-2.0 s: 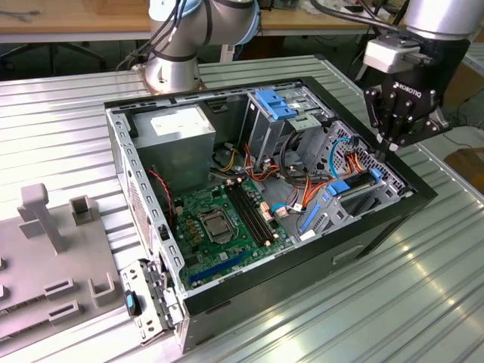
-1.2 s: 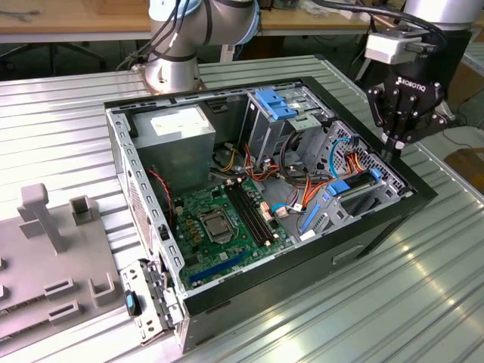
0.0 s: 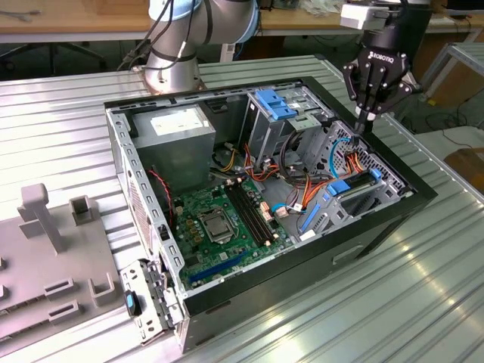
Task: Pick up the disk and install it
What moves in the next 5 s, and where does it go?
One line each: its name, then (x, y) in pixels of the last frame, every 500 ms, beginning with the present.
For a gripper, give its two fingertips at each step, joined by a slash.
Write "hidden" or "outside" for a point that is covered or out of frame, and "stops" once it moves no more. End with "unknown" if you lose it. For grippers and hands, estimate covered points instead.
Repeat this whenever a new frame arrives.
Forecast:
gripper: (365, 130)/(365, 130) (364, 130)/(365, 130) (362, 129)/(367, 132) (356, 129)/(369, 136) (354, 130)/(367, 137) (352, 130)/(364, 136) (357, 133)/(370, 138) (353, 130)/(366, 135) (354, 132)/(367, 137) stops

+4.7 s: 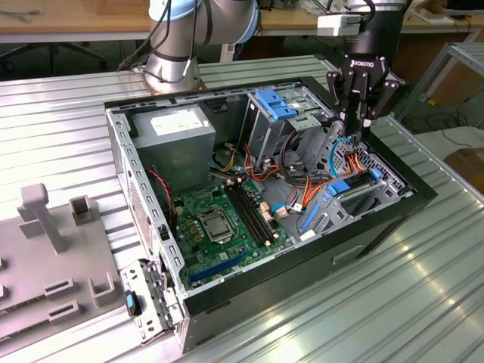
gripper: (351, 134)/(364, 138) (353, 135)/(366, 139) (354, 137)/(367, 141) (356, 139)/(369, 142) (353, 137)/(373, 142) (355, 138)/(372, 142) (356, 139)/(372, 142) (352, 138)/(369, 141) stops

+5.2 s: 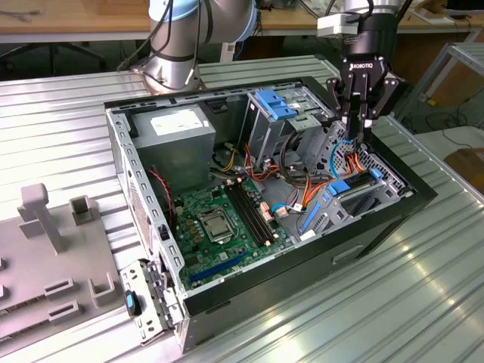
gripper: (354, 138)/(366, 140) (354, 139)/(365, 141) (356, 141)/(361, 142) (357, 141)/(360, 142) (358, 142)/(361, 143) (355, 145)/(358, 146) (357, 151)/(360, 153) (358, 157)/(361, 159) (355, 157)/(359, 159) (352, 158)/(355, 160) (350, 156)/(353, 158)

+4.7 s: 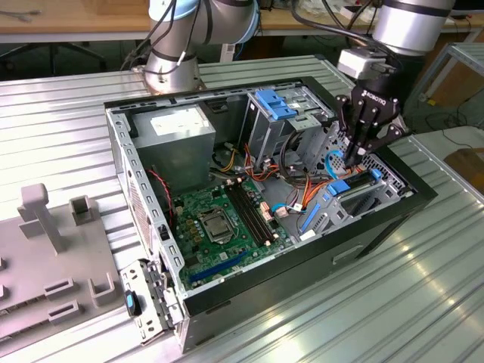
gripper: (352, 158)/(355, 160) (349, 155)/(351, 157) (348, 151)/(351, 154) (349, 151)/(351, 154) (353, 157)/(355, 160) (355, 162)/(358, 165) (359, 167)/(362, 170) stops

